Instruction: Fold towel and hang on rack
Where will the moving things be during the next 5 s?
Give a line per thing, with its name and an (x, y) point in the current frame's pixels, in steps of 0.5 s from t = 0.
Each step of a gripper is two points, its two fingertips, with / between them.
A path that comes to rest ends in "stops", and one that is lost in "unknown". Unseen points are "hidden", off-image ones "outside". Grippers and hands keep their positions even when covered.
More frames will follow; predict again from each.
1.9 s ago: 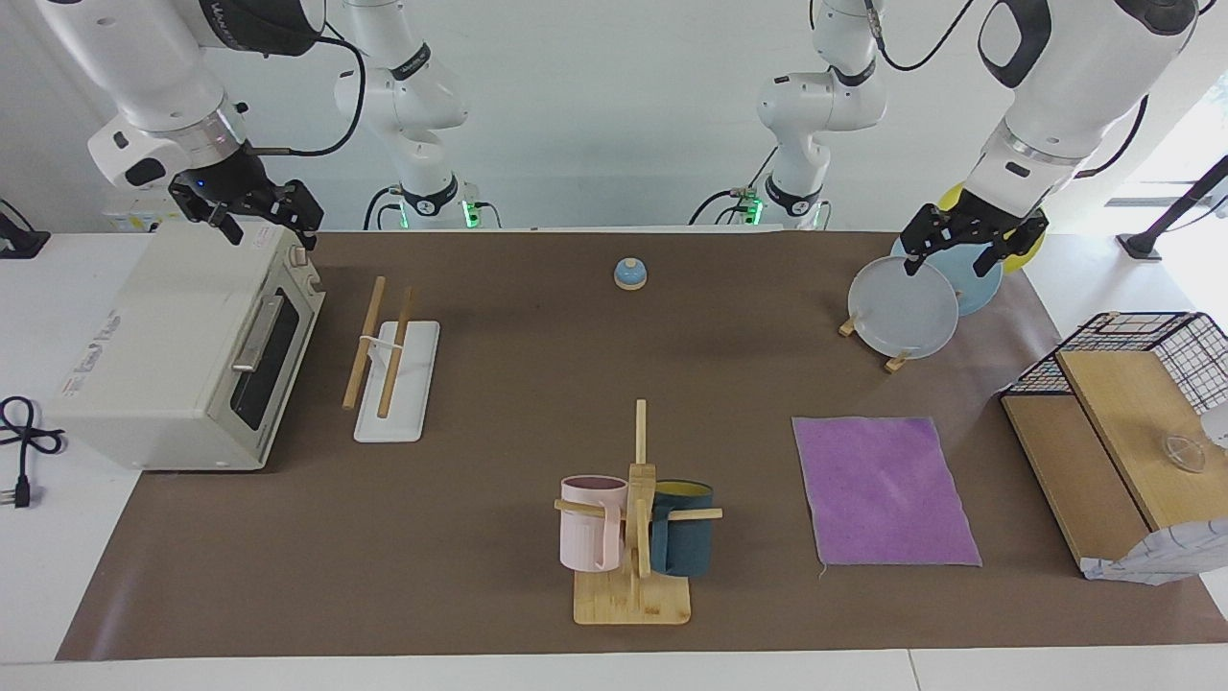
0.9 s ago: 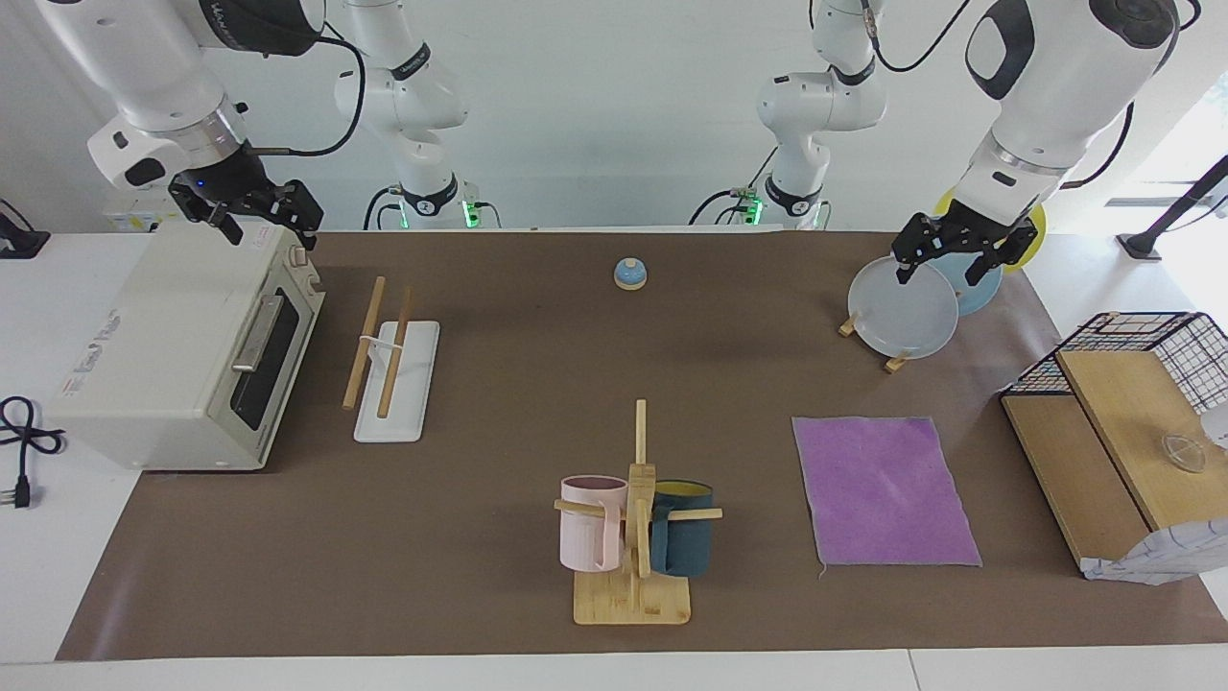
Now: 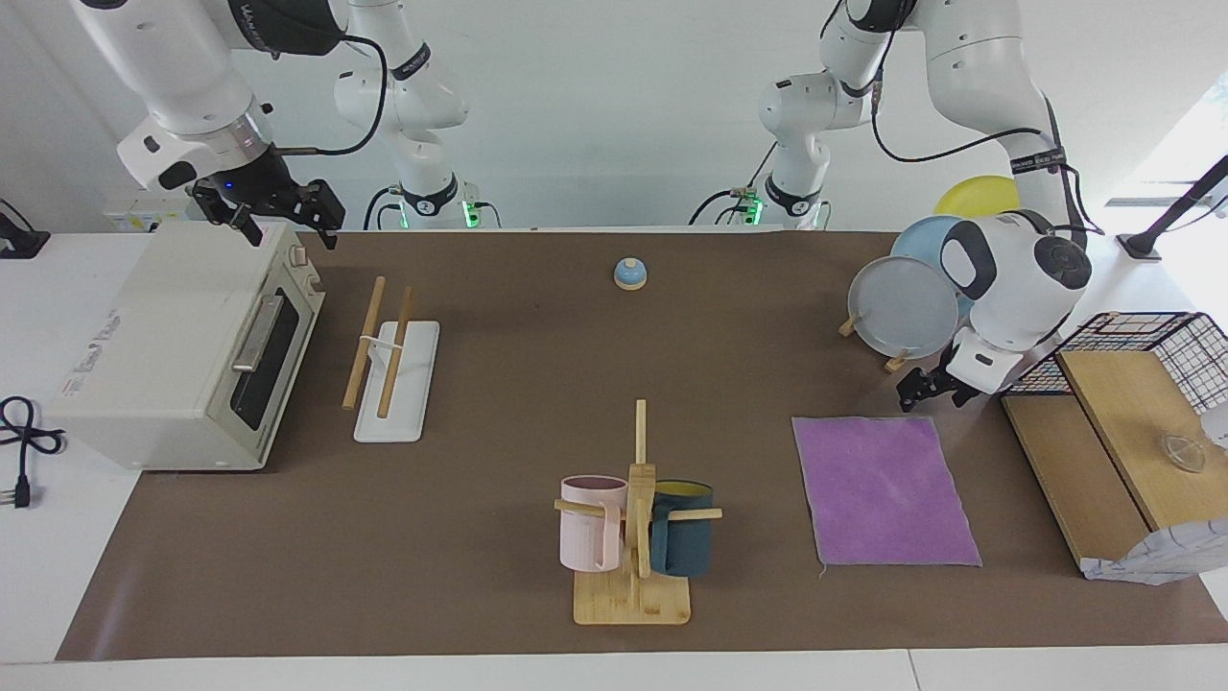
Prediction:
purple and grey towel: (885, 489) (885, 489) (885, 489) (885, 489) (885, 489) (886, 489) (881, 487) (846, 481) (829, 474) stops
robot's left gripper: (910, 408)/(959, 402) (905, 413)/(946, 406) (914, 434)/(951, 427) (907, 427)/(939, 421) (913, 427)/(931, 423) (924, 425)/(925, 425) (921, 422)/(922, 422) (822, 404)/(823, 404) (788, 404)/(789, 404) (791, 406)/(821, 408) (829, 413)/(878, 415)
robot's right gripper: (258, 240)/(327, 243) (295, 258)/(362, 256) (350, 279)/(410, 276) (413, 275)/(463, 274) (442, 272)/(490, 275) (455, 272)/(502, 276) (463, 266)/(509, 271) stops

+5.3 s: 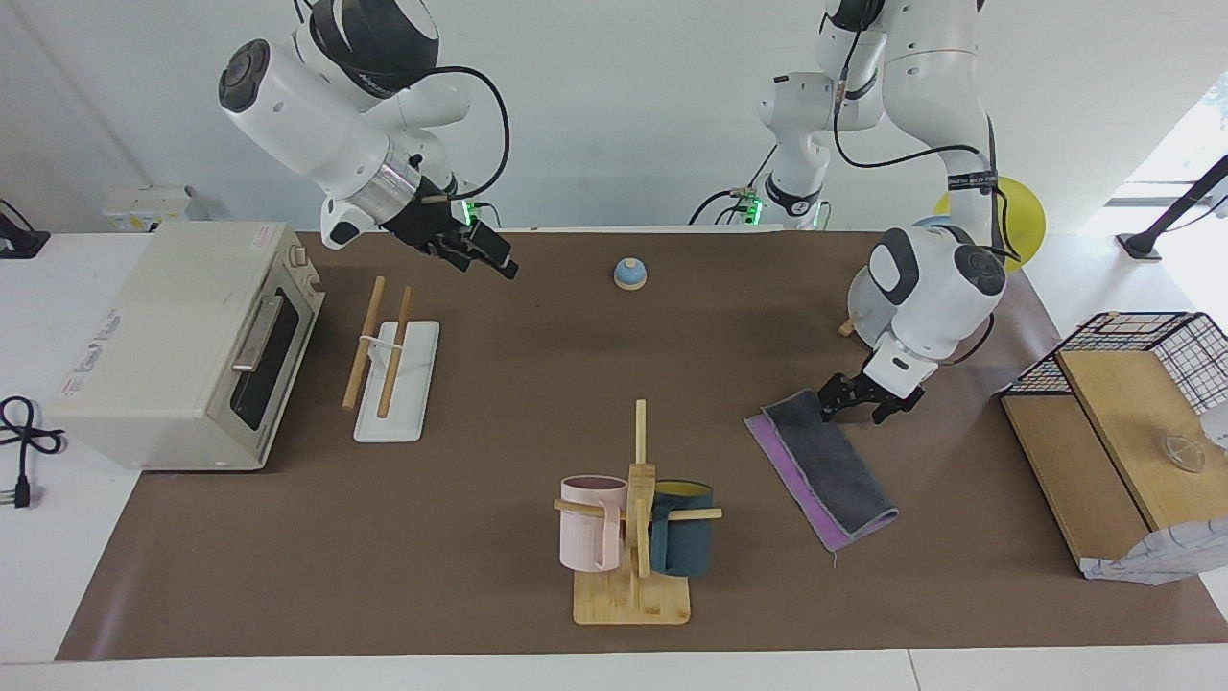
purple and grey towel: (821, 470) (821, 470) (821, 470) (821, 470) (825, 455) (806, 406) (792, 383) (792, 388) (772, 378) (751, 367) (747, 367)
robot's left gripper: (826, 425)/(872, 426) (819, 433)/(860, 433) (828, 437)/(842, 437) (834, 437)/(835, 437) (840, 420)/(841, 420) (818, 387)/(818, 387) (812, 363)/(812, 362) (817, 366)/(815, 365) (797, 353)/(796, 352) (767, 341)/(767, 340) (763, 339)/(762, 338)
robot's right gripper: (478, 264)/(519, 273) (488, 261)/(528, 271) (503, 260)/(543, 271) (504, 261)/(537, 275) (511, 268)/(541, 283) (566, 249)/(596, 268) (626, 249)/(645, 270) (681, 262)/(688, 286) (723, 279)/(730, 301) (730, 299)/(735, 323) (731, 334)/(741, 362)

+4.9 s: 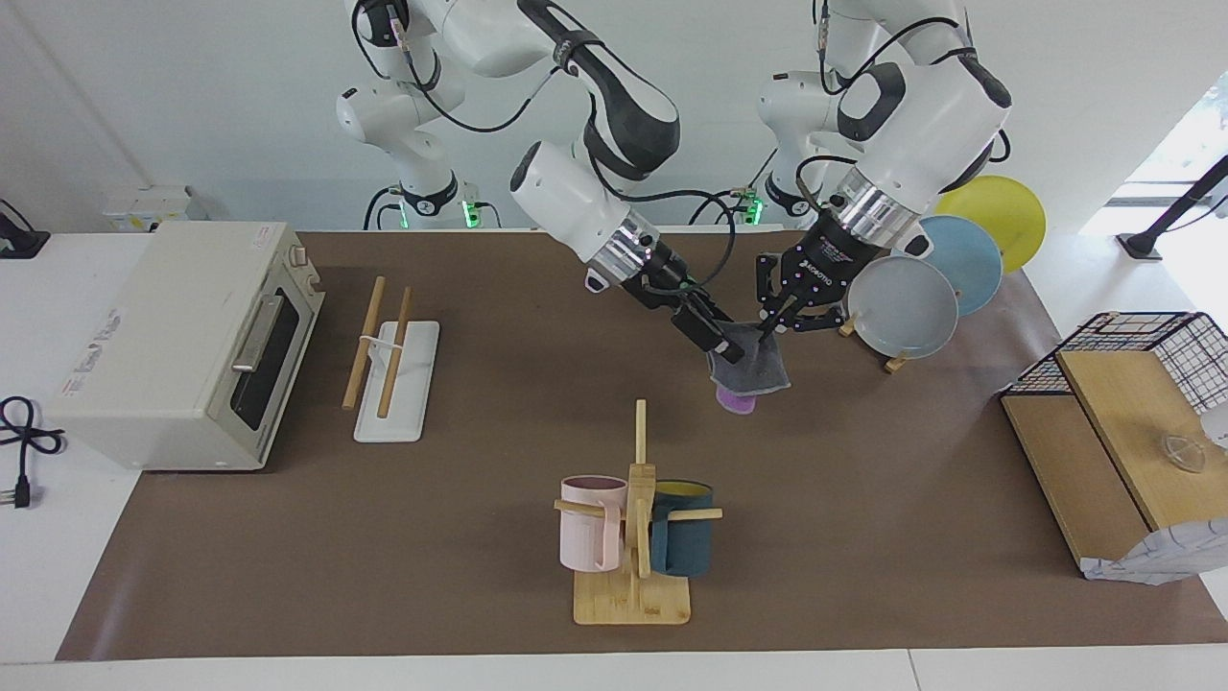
purple and grey towel: (746, 367) (748, 369) (746, 370) (741, 375) (672, 367) (509, 353) (420, 347) (384, 344) (372, 347) (379, 347) (393, 347)
robot's left gripper: (763, 339)/(762, 338) (763, 339)/(762, 338) (763, 339)/(762, 338) (769, 345)/(749, 329) (794, 354)/(748, 308) (851, 363)/(819, 319) (915, 361)/(904, 327) (916, 348)/(947, 326) (903, 324)/(960, 314) (897, 311)/(955, 304) (918, 279)/(979, 272)
robot's right gripper: (730, 331)/(740, 359) (743, 349)/(750, 368) (750, 361)/(750, 362) (742, 361)/(743, 362) (628, 333)/(630, 333) (494, 336)/(496, 337) (373, 316)/(375, 316) (349, 328)/(351, 328) (334, 327)/(336, 327) (335, 326)/(340, 327) (303, 317)/(350, 318)

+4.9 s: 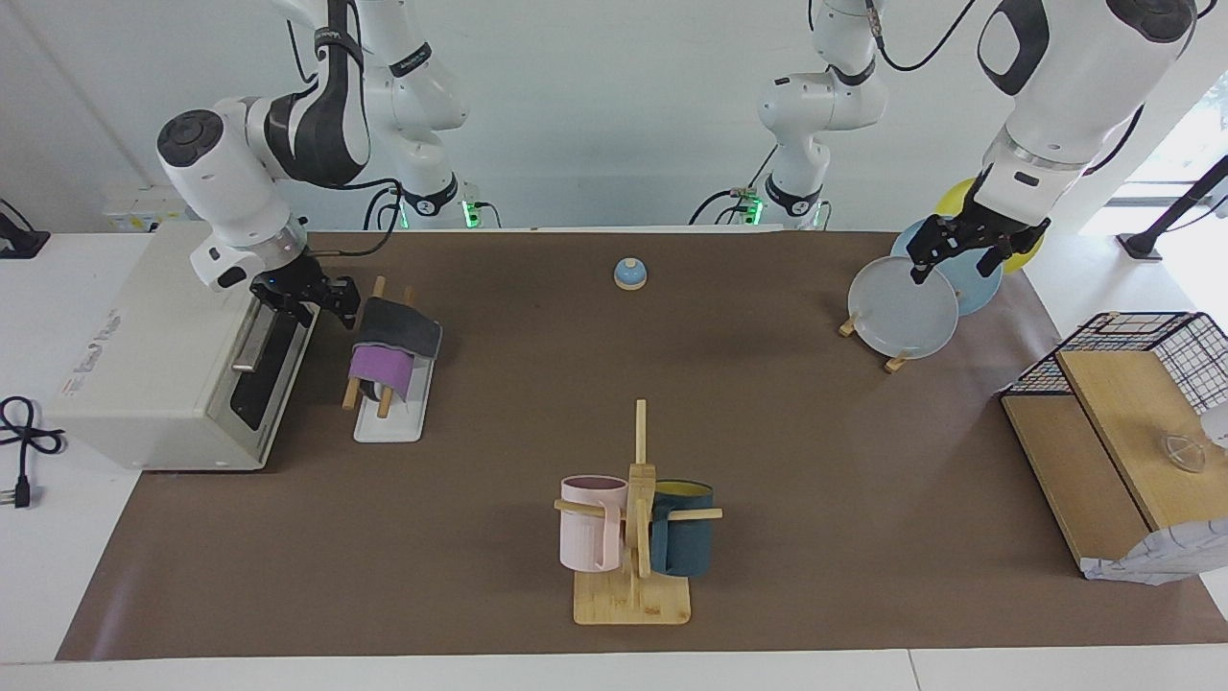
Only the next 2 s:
robot's right gripper: (313, 324)/(349, 325) (275, 295)/(338, 296) (282, 269)/(350, 267) stops

